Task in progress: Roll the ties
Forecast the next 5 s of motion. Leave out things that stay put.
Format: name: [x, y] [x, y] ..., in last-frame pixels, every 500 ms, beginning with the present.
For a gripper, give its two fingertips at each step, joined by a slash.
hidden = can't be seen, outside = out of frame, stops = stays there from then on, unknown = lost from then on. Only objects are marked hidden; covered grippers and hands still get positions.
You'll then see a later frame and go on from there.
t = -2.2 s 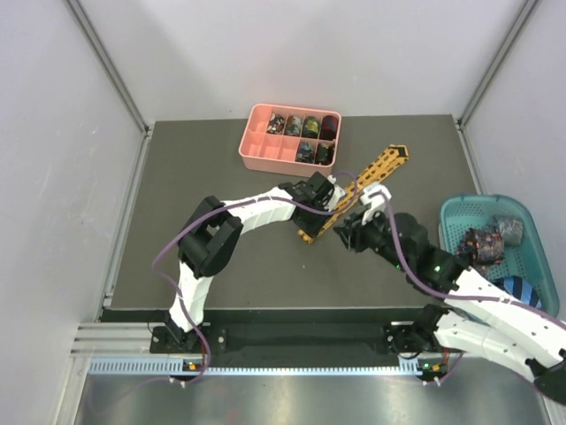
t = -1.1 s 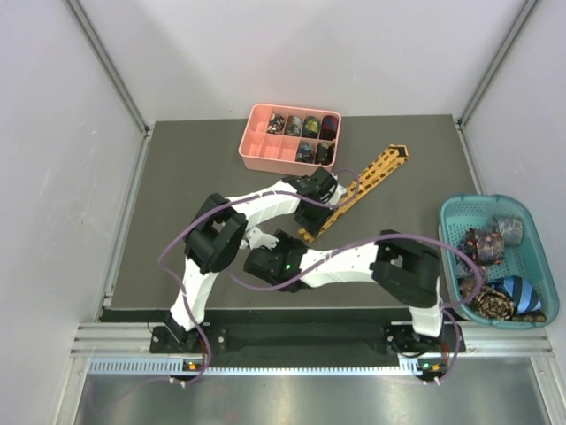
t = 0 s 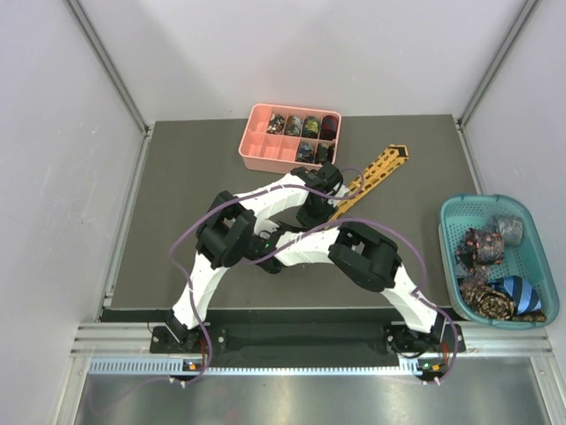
robot's left gripper: [308, 232]/[315, 238] [306, 224]/[325, 237] [250, 186]/[277, 184] [229, 207]/[252, 196] [249, 214]/[273, 211] [274, 215]/[298, 224] [296, 218]/[318, 233] [298, 217]/[318, 232] [302, 222]/[315, 233] [304, 226]/[314, 233] [300, 225]/[320, 240]

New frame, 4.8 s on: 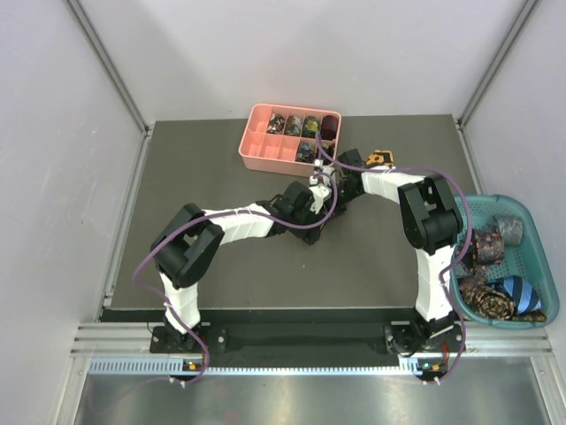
robot's right gripper: [313, 224]/[317, 223] [312, 225]/[315, 224] [311, 225]/[314, 224] [310, 224]/[313, 224] [309, 224]/[312, 223] [310, 224]/[312, 223] [310, 222]/[315, 221] [334, 200]/[342, 201] [349, 202]/[360, 201] [320, 245]/[331, 237] [293, 261]/[302, 247]

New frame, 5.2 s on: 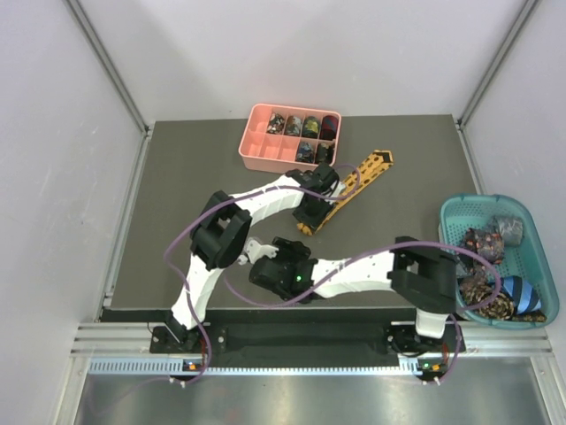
robot's left gripper: [305, 227]/[313, 233] [305, 227]/[313, 233] [305, 227]/[313, 233] [305, 226]/[312, 233] [303, 222]/[318, 234] [299, 194]/[321, 203] [243, 177]/[266, 170] [229, 194]/[251, 183] [250, 205]/[272, 201] [289, 209]/[311, 220] [295, 207]/[316, 222]
robot's right gripper: [292, 255]/[299, 241] [301, 240]/[307, 226] [303, 230]/[309, 219] [308, 227]/[310, 222] [309, 227]/[312, 221] [309, 226]/[312, 221] [303, 230]/[307, 225] [302, 226]/[306, 222] [301, 221]/[305, 219] [307, 215]/[309, 215] [308, 214]/[311, 214]

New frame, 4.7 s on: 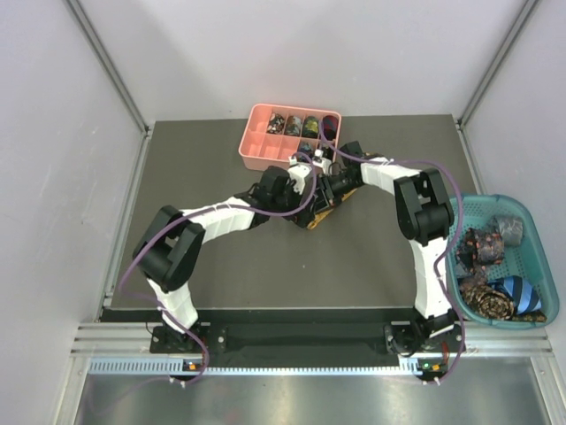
robot's left gripper: [292, 204]/[314, 217] [296, 210]/[316, 227] [297, 210]/[316, 226] [300, 213]/[316, 227] [299, 214]/[315, 229] [302, 201]/[322, 219] [305, 209]/[322, 225] [308, 213]/[318, 223] stops
robot's right gripper: [308, 215]/[310, 215] [310, 213]/[312, 213] [311, 213]/[314, 212] [311, 213]/[316, 212] [312, 214]/[318, 213] [314, 214]/[318, 213] [313, 214]/[317, 214] [312, 214]/[318, 213] [314, 209]/[322, 209] [341, 196]/[351, 199] [339, 229]/[352, 225]

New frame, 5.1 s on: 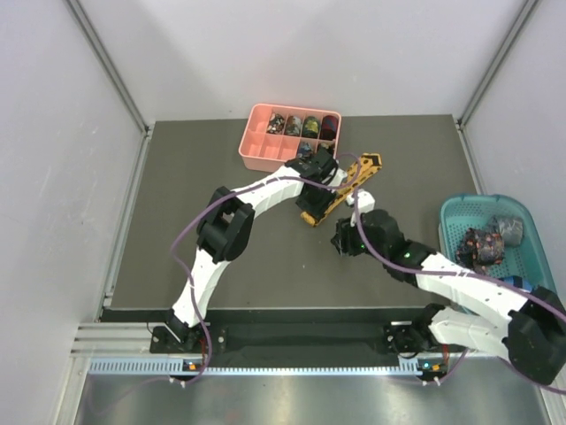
orange patterned tie: [342, 189] [342, 189] [342, 189] [342, 189] [342, 189] [338, 190] [327, 196] [321, 200] stops
robot's left gripper: [309, 215]/[318, 222] [309, 215]/[318, 222] [308, 215]/[318, 222] [308, 215]/[318, 223] [309, 215]/[318, 223] [305, 217]/[321, 229] [295, 210]/[318, 221] [261, 182]/[288, 181] [219, 202]/[242, 189] [245, 209]/[270, 204] [269, 208]/[295, 216]
robot's right gripper: [332, 238]/[345, 233] [299, 247]/[307, 238] [296, 233]/[303, 221] [308, 221]/[313, 210] [311, 217]/[314, 213] [306, 222]/[308, 217] [297, 231]/[299, 226] [288, 241]/[291, 235] [287, 236]/[290, 231] [292, 226]/[295, 224] [297, 219]/[299, 219]

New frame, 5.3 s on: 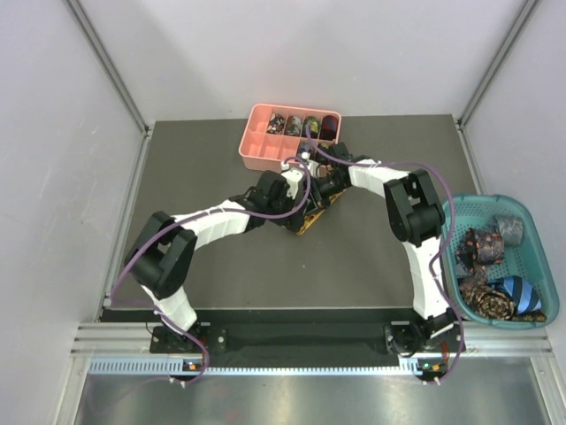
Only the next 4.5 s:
robot's left gripper: [279, 211]/[302, 223] [286, 218]/[307, 232] [289, 220]/[303, 230] [283, 215]/[304, 230] [292, 212]/[310, 227] [293, 214]/[311, 228] stops
robot's right gripper: [297, 218]/[299, 218] [299, 219]/[302, 219] [301, 219]/[306, 218] [303, 218]/[306, 218] [303, 218]/[306, 218] [303, 218]/[306, 218] [302, 217]/[304, 217] [304, 217]/[307, 218] [310, 215]/[314, 216] [341, 210]/[345, 212]

